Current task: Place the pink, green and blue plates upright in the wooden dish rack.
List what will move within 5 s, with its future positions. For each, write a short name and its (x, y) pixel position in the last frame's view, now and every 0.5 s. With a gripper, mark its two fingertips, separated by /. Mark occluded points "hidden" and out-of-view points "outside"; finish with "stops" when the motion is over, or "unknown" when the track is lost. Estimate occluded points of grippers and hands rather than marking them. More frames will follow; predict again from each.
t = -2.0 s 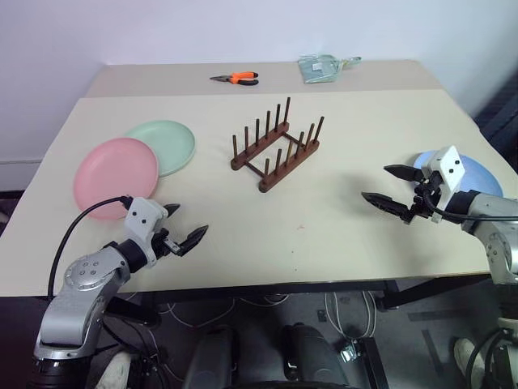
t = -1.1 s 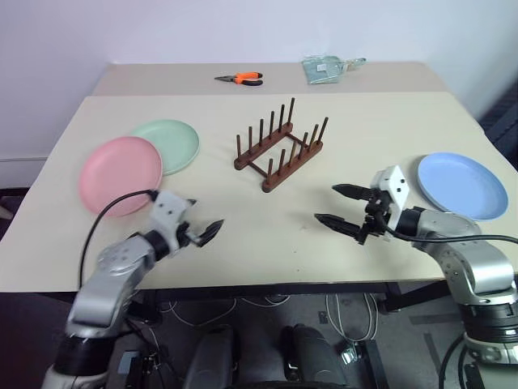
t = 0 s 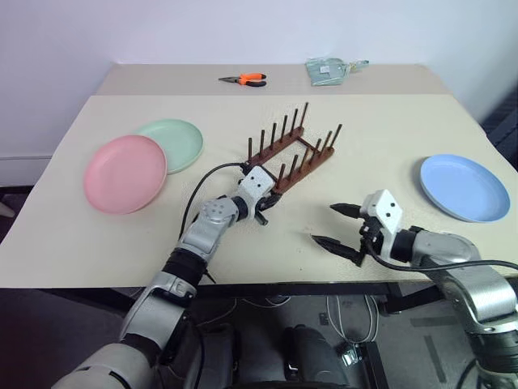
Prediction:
wooden dish rack: (292, 153) (323, 180) (323, 180) (324, 173) (320, 160) stops
pink plate: (121, 176) (121, 176) (121, 176) (121, 176) (121, 176) (123, 176) (128, 180) (142, 174) (190, 143) (237, 112) (333, 52)
left gripper: (265, 183)/(282, 194) (284, 199)/(290, 216) (276, 205)/(282, 221) (283, 212)/(288, 217) (234, 187)/(241, 187) (91, 169)/(105, 157) (96, 190)/(103, 191) (107, 194)/(110, 202) (147, 150)/(149, 158) (186, 105)/(187, 114) (137, 96)/(163, 96)
right gripper: (329, 206)/(311, 236) (346, 219)/(330, 250) (355, 215)/(344, 234) (356, 203)/(352, 210) (345, 188)/(338, 202) (311, 190)/(298, 225) (305, 194)/(294, 230) (297, 191)/(288, 226) (280, 169)/(278, 192) (263, 148)/(268, 159) (345, 86)/(330, 92)

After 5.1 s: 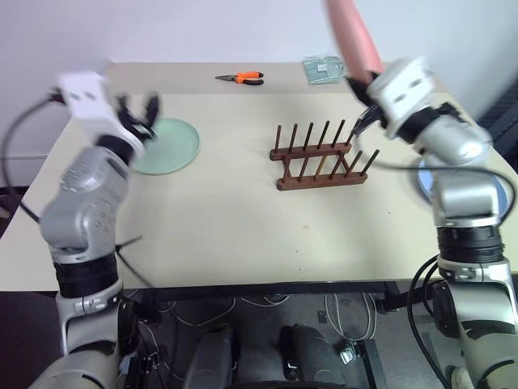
pink plate: (355, 39) (383, 74) (373, 102) (367, 127) stops
green plate: (157, 148) (157, 148) (157, 148) (157, 148) (159, 147) (171, 141) (222, 98) (261, 74) (286, 66) (332, 40) (334, 89)
left gripper: (122, 96)/(155, 94) (238, 194)/(254, 214) (240, 196)/(258, 216) (217, 182)/(239, 203) (150, 159)/(162, 167) (150, 157)/(156, 164) (183, 113)/(185, 121) (215, 83)/(217, 90) (217, 86)/(224, 93) (179, 141)/(203, 151) (243, 203)/(257, 222)
right gripper: (366, 71)/(346, 77) (386, 89)/(377, 91) (382, 103)/(370, 106) (401, 74)/(369, 87) (368, 65)/(339, 97) (266, 164)/(256, 203) (272, 139)/(264, 180) (279, 122)/(277, 151) (292, 115)/(293, 124) (340, 78)/(326, 83) (341, 107)/(333, 109)

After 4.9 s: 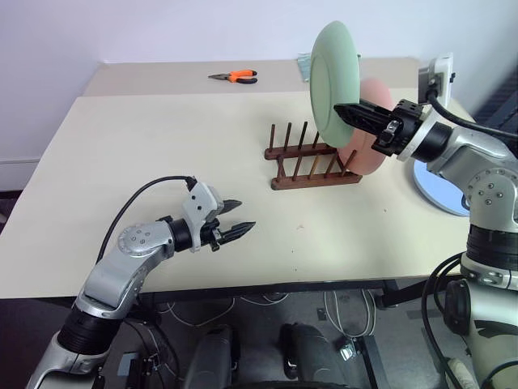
green plate: (335, 84) (329, 109) (331, 129) stops
blue plate: (461, 185) (461, 185) (461, 185) (461, 185) (463, 178) (414, 127) (285, 53) (293, 89) (296, 97) (292, 105) (293, 129)
left gripper: (242, 203)/(256, 222) (246, 203)/(260, 223) (247, 206)/(262, 225) (260, 204)/(273, 226) (260, 207)/(272, 229) (256, 205)/(269, 227) (250, 199)/(263, 220) stops
right gripper: (342, 104)/(333, 106) (338, 119)/(329, 122) (358, 96)/(338, 113) (448, 178)/(418, 203) (445, 177)/(432, 191) (401, 131)/(394, 137) (296, 53)/(283, 55) (296, 79)/(288, 80) (298, 85)/(289, 87) (292, 84)/(283, 86) (303, 89)/(286, 104)

